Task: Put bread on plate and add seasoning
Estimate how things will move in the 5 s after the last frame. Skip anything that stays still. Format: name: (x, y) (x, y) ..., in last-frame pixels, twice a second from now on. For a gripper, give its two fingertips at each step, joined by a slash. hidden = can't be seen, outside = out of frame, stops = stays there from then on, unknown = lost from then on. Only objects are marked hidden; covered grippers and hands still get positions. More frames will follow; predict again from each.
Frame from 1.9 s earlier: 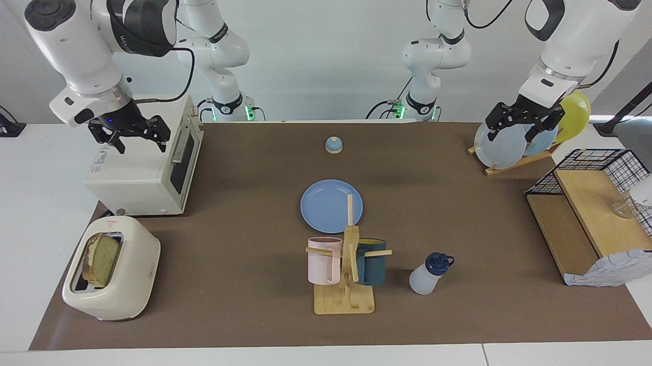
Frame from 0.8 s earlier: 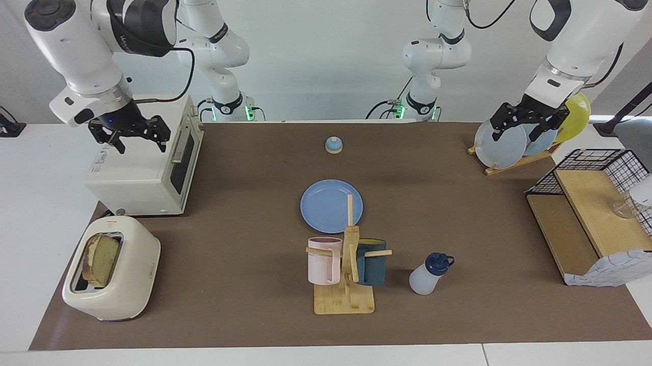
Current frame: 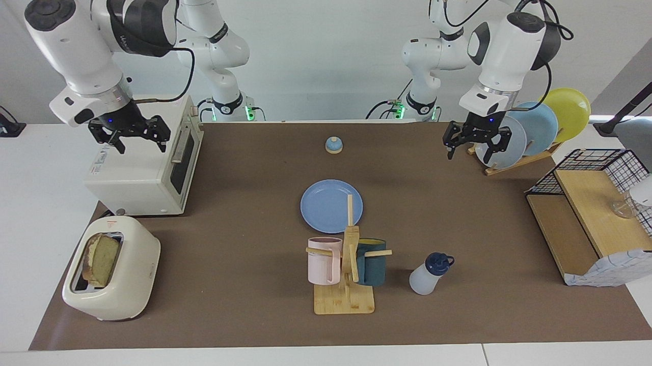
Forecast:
robot's left gripper: (452, 158)/(486, 161) (426, 176)/(456, 180) (419, 201)/(448, 204) (422, 210)/(451, 213) (400, 219)/(428, 223) (402, 239)/(430, 237) (399, 253)/(428, 250) (419, 270)/(450, 266) (412, 273)/(444, 271) stops

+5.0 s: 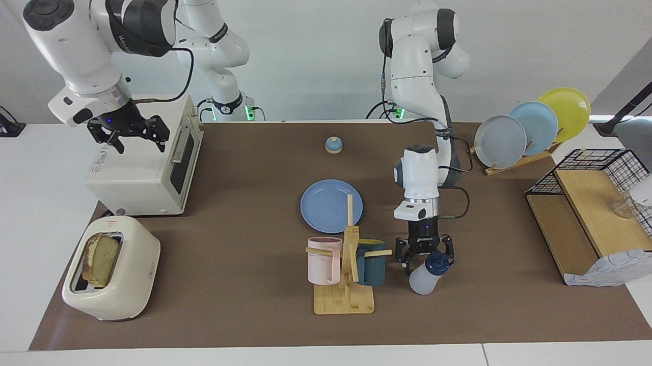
slice of bread: (101, 261) (101, 261) (101, 261) (100, 262) (105, 246) (215, 209) (302, 191) (329, 198) (329, 200) (326, 199) (321, 199)
seasoning bottle with blue cap: (429, 274) (428, 276) (433, 277) (439, 279) (459, 276) (462, 241) (469, 198) (466, 160) (443, 144) (430, 138) (430, 138)
robot's left gripper: (410, 275)/(441, 273) (415, 278)/(435, 276) (421, 280)/(439, 278) (428, 282)/(444, 280) (447, 278)/(463, 277) (450, 247)/(467, 251) (466, 194)/(480, 205) (471, 154)/(480, 166) (448, 142)/(453, 153) (434, 136)/(438, 148) (434, 136)/(438, 147)
robot's right gripper: (123, 152)/(161, 150) (80, 195)/(124, 193) (74, 243)/(112, 240) (84, 261)/(104, 259) (95, 237)/(101, 236) (203, 178)/(207, 176) (296, 184)/(299, 183) (329, 190)/(332, 190) (326, 192)/(328, 191) (317, 192)/(321, 191) (305, 193)/(329, 187)

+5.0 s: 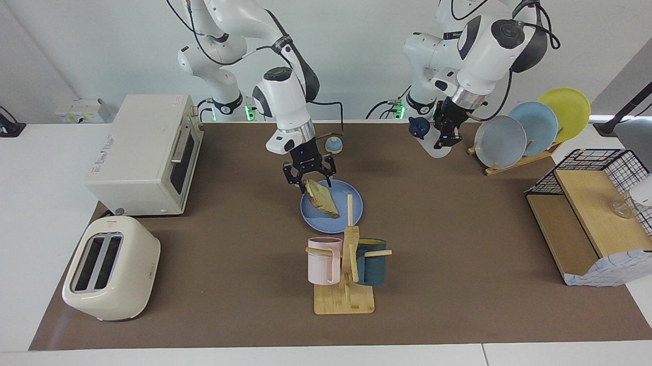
robot's right gripper: (306, 193)/(329, 188) (301, 190)/(331, 184) (299, 183)/(330, 179) (339, 156)/(354, 155) (380, 111)/(388, 109) (395, 120)/(406, 116) (401, 125)/(410, 122) (402, 127)/(411, 124) stops

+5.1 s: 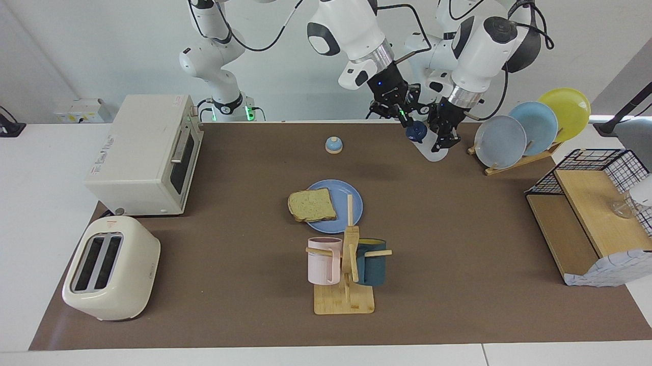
seasoning bottle with blue cap: (428, 141) (429, 142) (431, 143) (427, 142) (421, 142) (396, 151) (376, 162) (368, 169) (375, 172) stops
robot's left gripper: (430, 140)/(435, 151) (430, 141)/(437, 152) (431, 141)/(438, 152) (429, 140)/(435, 151) (426, 141)/(432, 151) (401, 149)/(406, 159) (382, 160)/(386, 169) (378, 165)/(380, 174) (385, 168)/(386, 177) (388, 175)/(388, 184) (388, 170)/(387, 178)
robot's right gripper: (407, 126)/(412, 125) (414, 127)/(419, 126) (418, 129)/(422, 128) (412, 137)/(415, 136) (332, 168)/(354, 168) (215, 182)/(249, 184) (156, 149)/(191, 152) (140, 140)/(176, 142) (136, 143)/(171, 144) stops

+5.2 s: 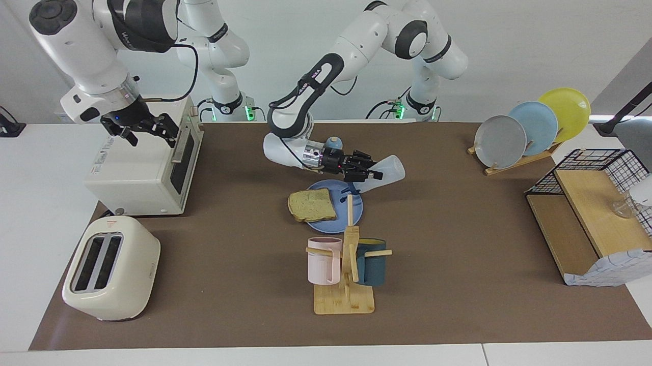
seasoning bottle with blue cap: (378, 175) (366, 172) (384, 191) (370, 185) (378, 189) (388, 194) (404, 194) (414, 197) (416, 203) (417, 209) (418, 211)
robot's left gripper: (384, 169)/(383, 177) (374, 169)/(371, 176) (392, 185)/(390, 194) (374, 177)/(371, 185) (385, 184)/(383, 192) (394, 189)/(393, 197) (409, 184)/(416, 191) (424, 198)/(438, 204) (417, 204)/(433, 209) (417, 204)/(433, 209) (412, 212)/(429, 216)

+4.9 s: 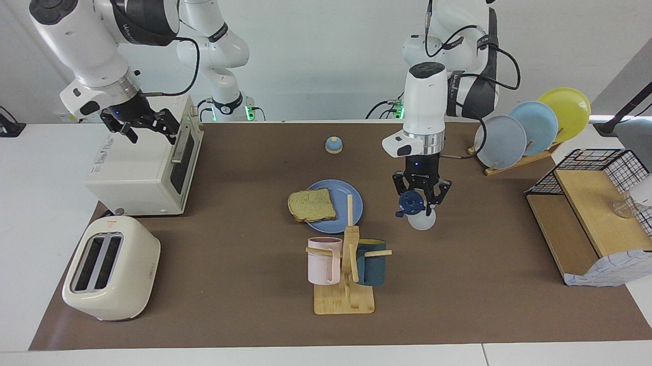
seasoning bottle with blue cap: (418, 210) (417, 212) (416, 214) (417, 216) (431, 224) (433, 224) (432, 241) (436, 262) (443, 265) stops
robot's left gripper: (413, 210)/(429, 214) (412, 212)/(429, 216) (412, 212)/(429, 216) (410, 217)/(427, 221) (423, 226)/(439, 228) (424, 225)/(441, 228) (422, 243)/(437, 245) (426, 264)/(441, 266) (434, 266)/(450, 269) (433, 266)/(450, 269) (428, 262)/(459, 266)

